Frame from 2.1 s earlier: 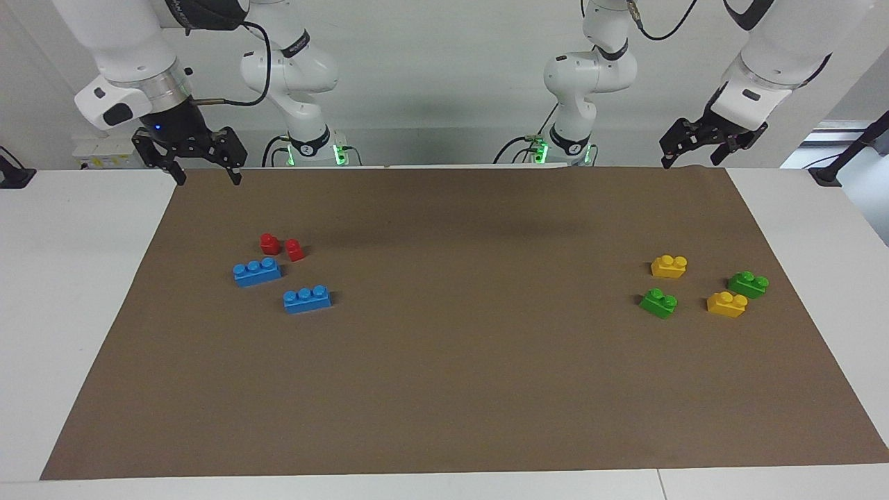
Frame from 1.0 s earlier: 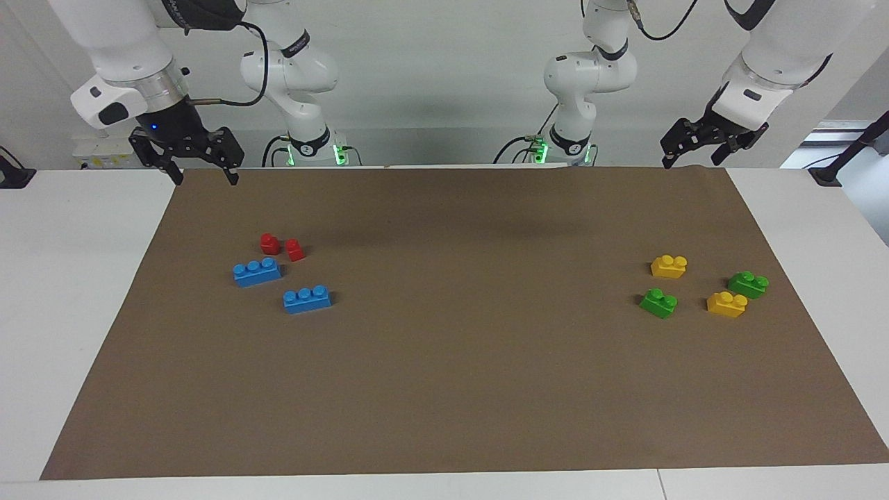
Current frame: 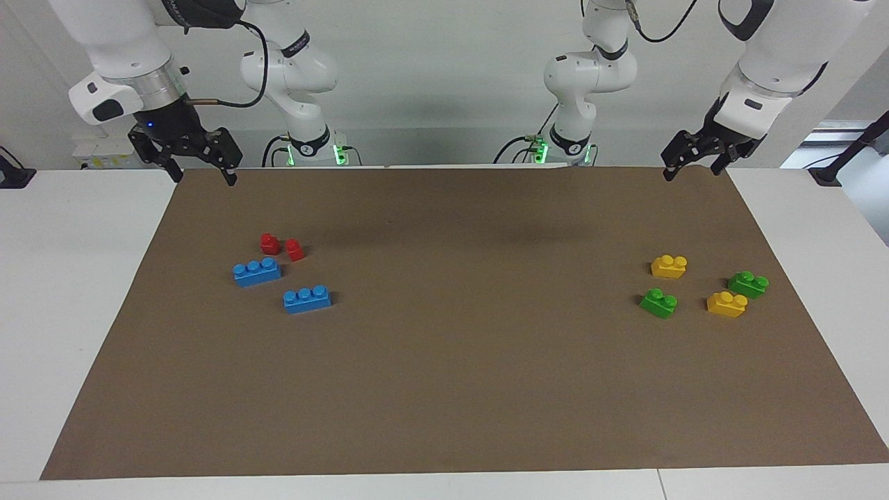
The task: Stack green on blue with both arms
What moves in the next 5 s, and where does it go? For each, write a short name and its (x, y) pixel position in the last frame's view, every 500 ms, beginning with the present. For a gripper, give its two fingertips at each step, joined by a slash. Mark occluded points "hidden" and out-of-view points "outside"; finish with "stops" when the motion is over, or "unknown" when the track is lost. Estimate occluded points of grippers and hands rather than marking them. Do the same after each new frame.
robot's left gripper: (671, 177)/(714, 171) (657, 201)/(695, 190) (649, 206)/(683, 191) (649, 224)/(674, 204) (650, 271)/(664, 246) (660, 291)/(672, 266) (670, 303)/(679, 277) (666, 312)/(676, 285) (662, 317)/(672, 290) stops
robot's right gripper: (181, 179)/(232, 183) (214, 188)/(252, 205) (251, 227)/(269, 256) (253, 251)/(260, 283) (266, 259)/(266, 293) (278, 265)/(278, 298) (283, 271)/(286, 301) (287, 279)/(291, 310) (289, 284)/(292, 314) (292, 290)/(293, 318) (296, 299)/(297, 313)

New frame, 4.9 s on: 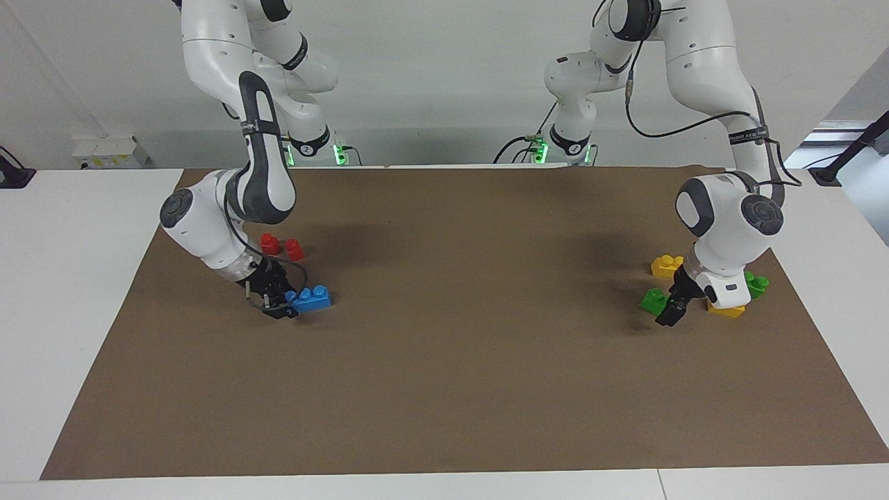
long blue brick: (307, 299) (320, 296) (363, 284) (443, 262) (453, 260) (457, 262) (455, 264) (451, 265) stops
green brick: (658, 301) (658, 301) (658, 301) (657, 300) (654, 289) (597, 270) (529, 257) (475, 242) (464, 242) (457, 248) (455, 254)
robot's left gripper: (663, 322)/(675, 294) (667, 322)/(678, 294) (664, 322)/(675, 296) (665, 315)/(669, 305) (663, 307)/(667, 296) (608, 282)/(608, 269) (537, 271)/(535, 259) (487, 254)/(483, 244) (475, 252)/(472, 243) (470, 259)/(466, 249) (467, 266)/(463, 256)
robot's right gripper: (293, 295)/(295, 316) (293, 302)/(295, 314) (350, 287)/(351, 300) (434, 262)/(435, 274) (438, 260)/(439, 272) (446, 259)/(446, 271) (441, 264)/(441, 275) stops

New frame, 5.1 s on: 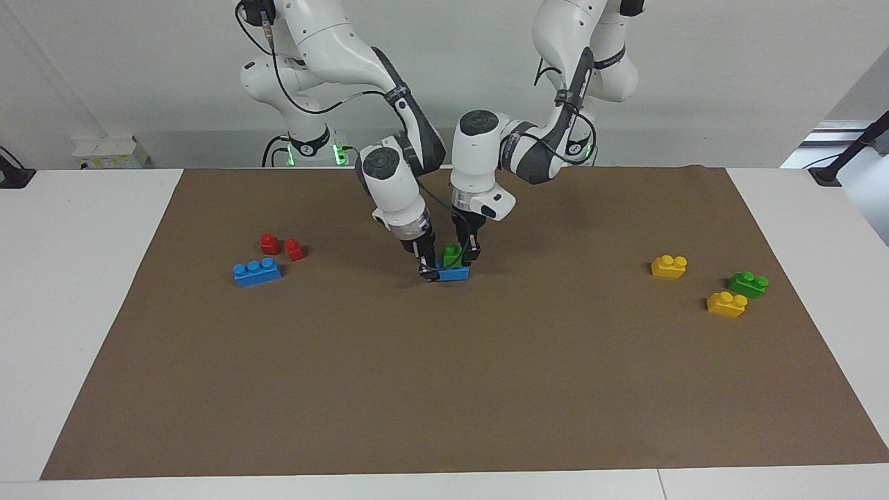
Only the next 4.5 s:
robot's left gripper: (466, 267)/(463, 257) (466, 271)/(464, 261) (480, 280)/(475, 253) (519, 282)/(517, 253) (560, 286)/(566, 255) (607, 286)/(625, 258) (643, 271)/(677, 253) (664, 235)/(704, 226) (666, 206)/(707, 199) (668, 194)/(710, 189)
robot's right gripper: (435, 268)/(437, 279) (435, 269)/(436, 280) (434, 270)/(436, 280) (429, 265)/(430, 289) (389, 274)/(392, 299) (324, 266)/(344, 291) (257, 246)/(297, 257) (221, 203)/(271, 202) (202, 199)/(251, 201) (200, 199)/(250, 201)

